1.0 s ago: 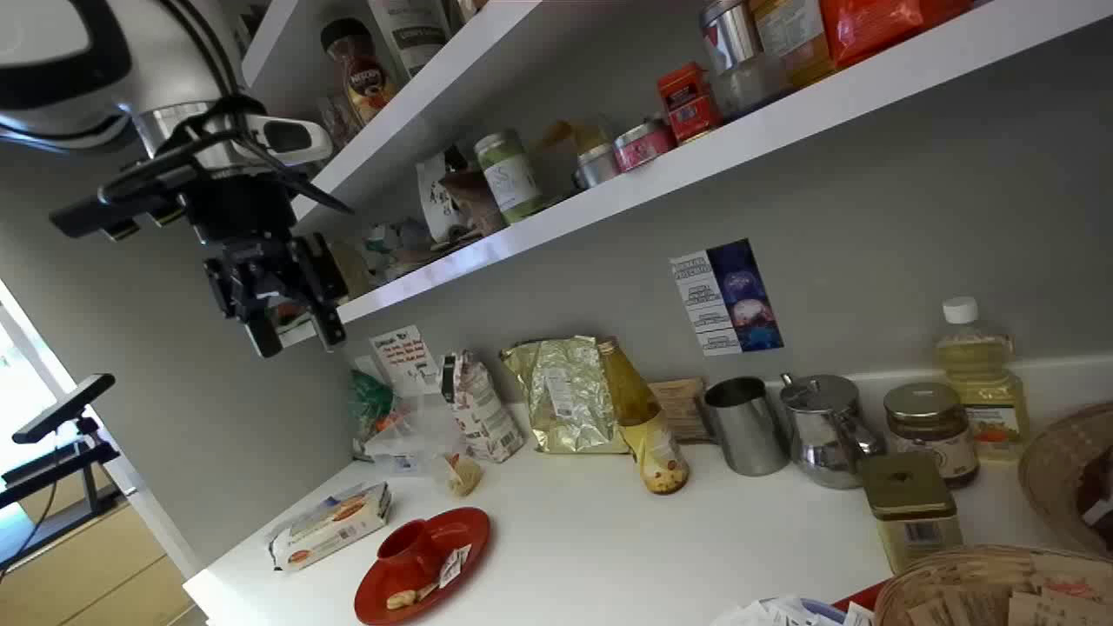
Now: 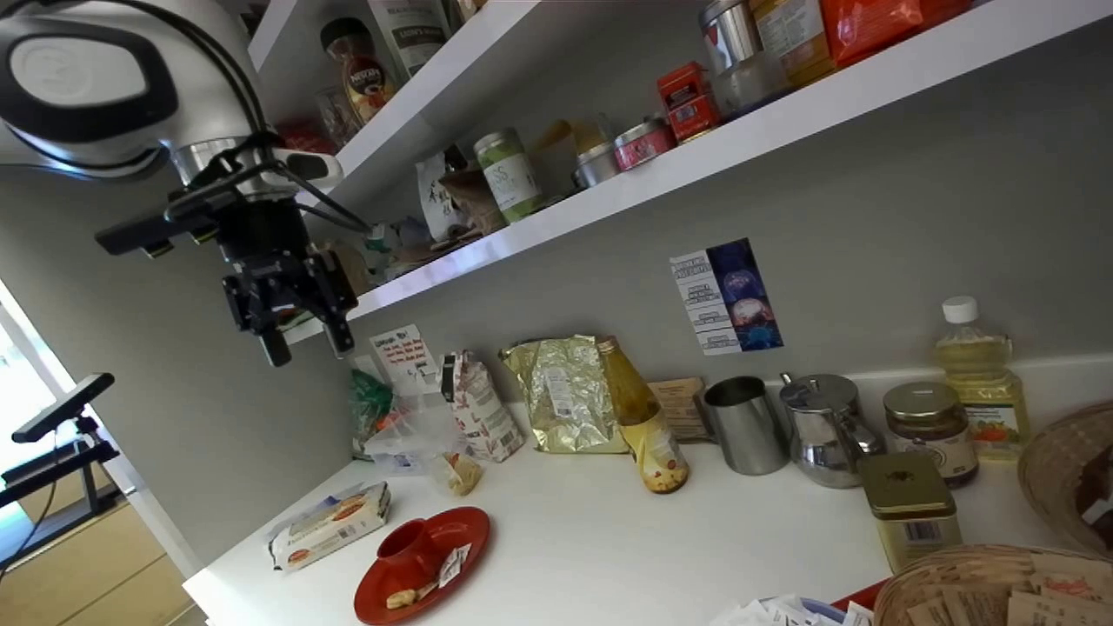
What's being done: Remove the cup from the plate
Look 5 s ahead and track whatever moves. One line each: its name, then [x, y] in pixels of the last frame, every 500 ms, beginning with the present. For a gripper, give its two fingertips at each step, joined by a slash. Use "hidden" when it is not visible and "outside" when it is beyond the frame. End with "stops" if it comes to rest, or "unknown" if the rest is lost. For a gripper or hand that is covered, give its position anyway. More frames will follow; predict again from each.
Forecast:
gripper: [346, 357]/[288, 366] [392, 359]/[346, 366] [409, 405]/[369, 408] [395, 444]/[359, 444] [386, 492]/[352, 491] [403, 517]/[369, 513] [427, 521]/[396, 515] [447, 532]/[415, 526] [453, 534]/[421, 528] [446, 553]/[416, 549] [436, 560]/[424, 559]

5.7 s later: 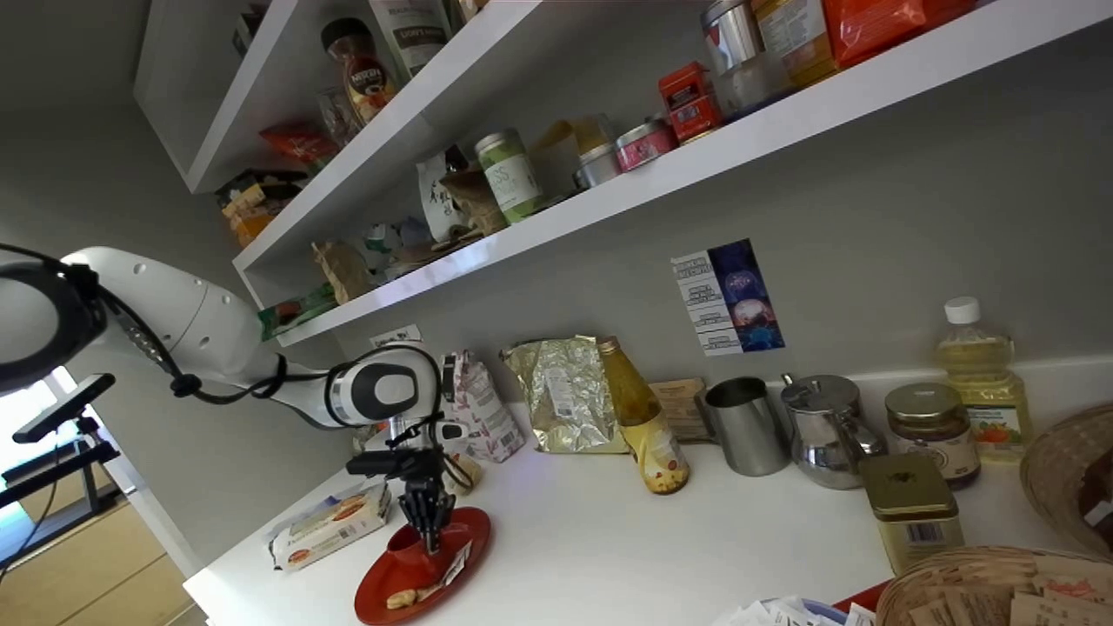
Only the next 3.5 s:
red cup: [417, 553] [436, 527] [463, 533] [479, 547] [481, 560] [482, 575] [483, 583] [483, 584]
gripper: [435, 555]/[432, 555] [452, 528]/[449, 527] [479, 529]/[477, 528] [496, 561]/[494, 559] [494, 569]/[491, 567] [493, 585]/[491, 583] [494, 593]/[492, 590] [498, 598]/[490, 592]

